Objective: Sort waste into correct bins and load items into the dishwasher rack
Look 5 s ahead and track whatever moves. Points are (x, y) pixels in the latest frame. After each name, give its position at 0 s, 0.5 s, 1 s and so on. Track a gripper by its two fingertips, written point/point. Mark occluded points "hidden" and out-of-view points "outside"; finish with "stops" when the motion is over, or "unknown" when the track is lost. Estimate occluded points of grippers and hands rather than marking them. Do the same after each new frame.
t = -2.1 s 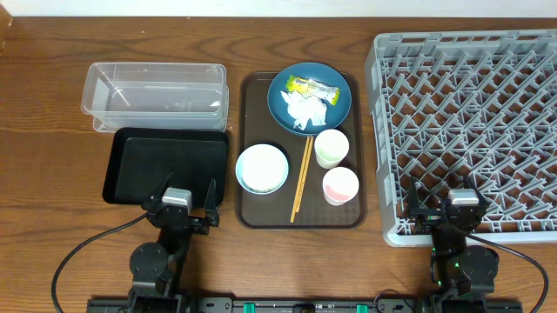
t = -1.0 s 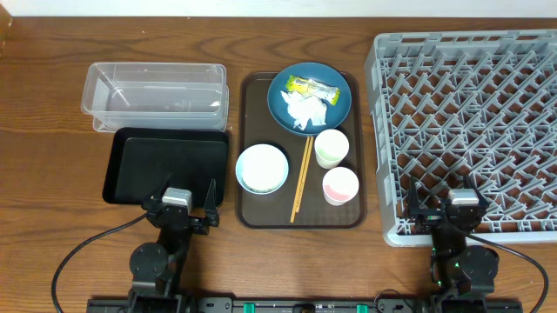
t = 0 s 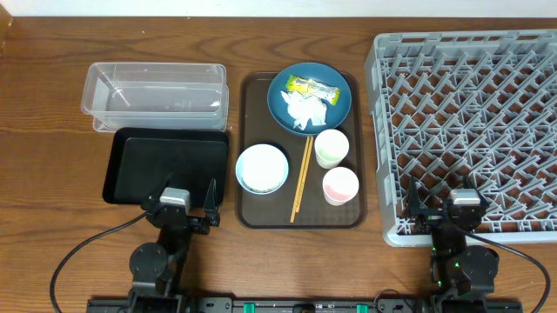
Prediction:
crumpled white napkin: (305, 110) (305, 110) (305, 110) (305, 110) (305, 110) (305, 110) hidden (293, 101) (226, 77) (172, 98) (171, 98)
yellow snack wrapper: (313, 90) (313, 90) (313, 90) (313, 90) (313, 90) (313, 90) (313, 90) (313, 92) (310, 100) (307, 105) (307, 105)
robot's left gripper: (171, 176)/(212, 181) (176, 187)/(214, 187) (185, 169)/(224, 166) (194, 160)/(231, 156) (222, 82)/(260, 82) (288, 89)/(322, 99) (301, 114)/(315, 119) (293, 110)/(294, 110) (215, 65)/(216, 65) (171, 76)/(204, 70) (244, 67)/(277, 55)
robot's right gripper: (412, 178)/(462, 177) (422, 177)/(473, 180) (422, 165)/(472, 169) (414, 155)/(462, 159) (412, 155)/(460, 158) stops

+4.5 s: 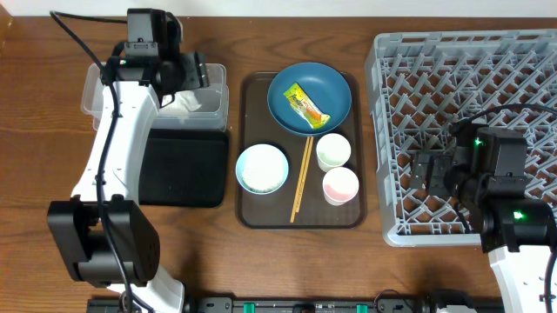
yellow snack wrapper: (307, 105) (307, 105) (307, 105) (307, 106) (305, 108) (304, 110) (298, 111) (260, 107) (223, 102) (193, 98) (193, 98)
robot's left gripper: (171, 76)/(204, 70) (244, 67)/(277, 55) (287, 98)/(321, 92) (287, 106)/(319, 99) (290, 110)/(321, 101) (299, 109)/(313, 105) (300, 106)/(300, 106) (196, 69)/(197, 68) (165, 92)/(178, 81) (164, 105)/(196, 82) (240, 134)/(281, 136)

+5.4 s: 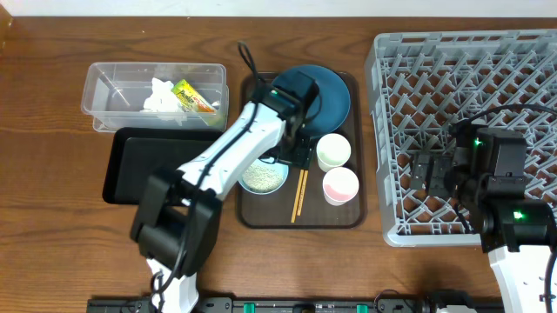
light blue bowl: (262, 169) (262, 169) (262, 164) (225, 149) (205, 153) (195, 152) (188, 145) (188, 143) (196, 143) (205, 142) (213, 142)
white rice: (261, 177) (261, 177) (263, 172) (226, 158) (199, 162) (185, 171) (179, 178) stops
robot's left gripper: (271, 157)/(302, 164) (283, 173)/(296, 177) (285, 174)/(286, 174) (249, 149)/(250, 149) (215, 145)/(216, 144) (191, 143)/(191, 142) (183, 133)/(182, 133) (182, 133)/(182, 132) (180, 130)/(180, 130) (178, 127)/(178, 126) (222, 137)/(223, 136)

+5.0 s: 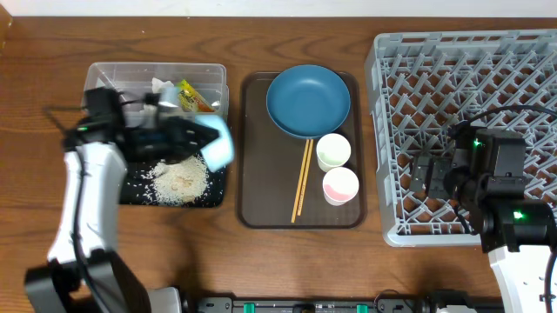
light blue bowl: (213, 142) (251, 157) (272, 166) stops
pink cup: (340, 186) (340, 186) (340, 186) (340, 186) (338, 187) (326, 183) (315, 140) (328, 133) (336, 140) (341, 145) (342, 146)
robot's left gripper: (222, 137)/(223, 136) (284, 163)/(286, 163) (277, 169)/(290, 173) (299, 164)/(315, 169) (315, 179)/(333, 187) (314, 192)/(315, 192) (297, 147)/(298, 147) (321, 132)/(322, 132) (329, 143)/(329, 143) (335, 149)/(335, 149) (335, 149)/(335, 149)
robot's right gripper: (411, 162)/(459, 166) (411, 162)/(459, 166) (411, 162)/(459, 166) (411, 162)/(459, 166) (411, 163)/(459, 166) (411, 163)/(459, 166) (418, 156)/(467, 162) (356, 170)/(380, 151) (348, 160)/(359, 130) (334, 170)/(336, 139) (334, 165)/(336, 140)

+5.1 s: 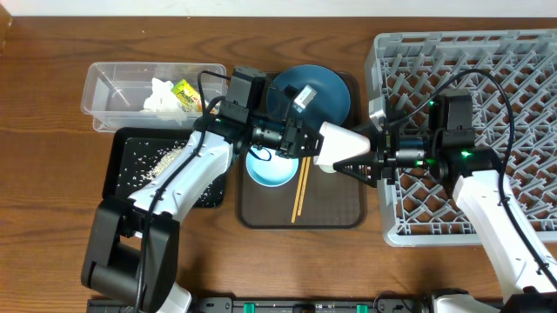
pink cup: (342, 146) (342, 145) (341, 143) (364, 145) (489, 123) (551, 154) (550, 176) (540, 182) (536, 184) (536, 184) hidden
pale green cup: (333, 152) (333, 152) (333, 152) (333, 152) (333, 152) (333, 152) (333, 152) (333, 152) (333, 152) (329, 157) (318, 150)
robot's left gripper: (335, 149)/(335, 149) (334, 148)/(335, 148) (332, 149)/(337, 147) (271, 156)/(295, 150) (217, 152)/(251, 147) (214, 151)/(249, 147) (213, 151)/(248, 147) (216, 146)/(252, 142) (277, 123)/(312, 130) (310, 153)/(327, 157) (309, 152)/(310, 153)
robot's right gripper: (334, 164)/(336, 140) (334, 162)/(337, 135) (334, 159)/(337, 137) (359, 152)/(374, 144) (490, 120)/(519, 129) outside (538, 169)/outside (525, 152)/(555, 188) (498, 115)/(536, 142) (471, 112)/(511, 134) (469, 114)/(510, 134)

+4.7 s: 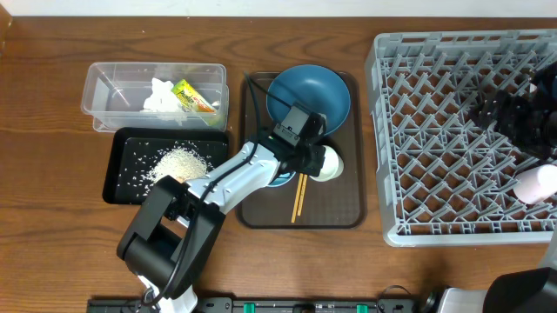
pale green cup: (325, 163) (314, 142) (305, 124) (308, 129) (306, 130) (319, 132) (400, 127) (500, 129) (518, 158) (511, 159) (508, 159)
robot's left gripper: (314, 159)/(318, 160) (297, 130)/(298, 130) (300, 125)/(300, 124) (303, 129)/(304, 129) (304, 130)/(305, 130) (295, 131)/(306, 128) (243, 148)/(270, 141) (236, 146)/(264, 141) (231, 147)/(259, 141) (230, 147)/(259, 141) (217, 158)/(249, 153)
robot's right gripper: (471, 113)/(511, 134) (451, 119)/(490, 132) (349, 152)/(373, 136) (306, 150)/(315, 116) (306, 146)/(308, 122) (310, 148)/(316, 129) (406, 120)/(431, 118) (517, 135)/(546, 148) (509, 154)/(534, 167) (494, 153)/(527, 173) (459, 91)/(490, 100)

